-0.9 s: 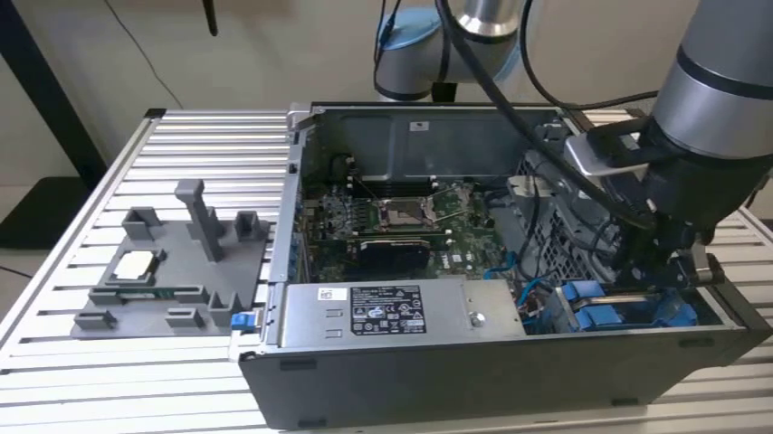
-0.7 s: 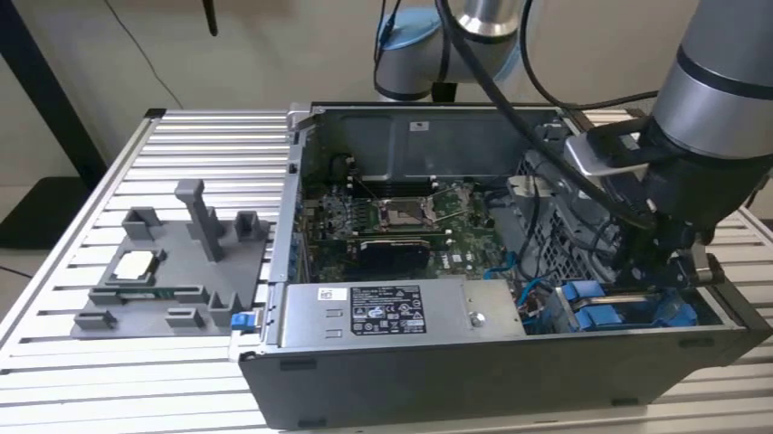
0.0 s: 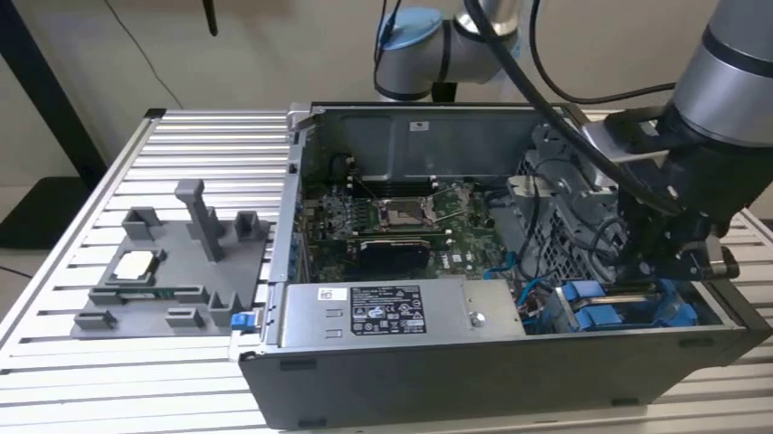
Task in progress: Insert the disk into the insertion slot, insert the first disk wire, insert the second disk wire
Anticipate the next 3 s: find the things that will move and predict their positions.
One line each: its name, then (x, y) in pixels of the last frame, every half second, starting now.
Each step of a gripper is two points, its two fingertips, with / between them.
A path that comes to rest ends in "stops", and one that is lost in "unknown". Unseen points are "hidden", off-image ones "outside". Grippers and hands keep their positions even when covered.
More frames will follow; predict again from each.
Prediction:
gripper: (630, 262)/(637, 275) (636, 262)/(643, 275) (639, 261)/(647, 273) (644, 253)/(651, 266) (647, 251)/(654, 263) (648, 247)/(656, 260) (649, 245)/(657, 257)

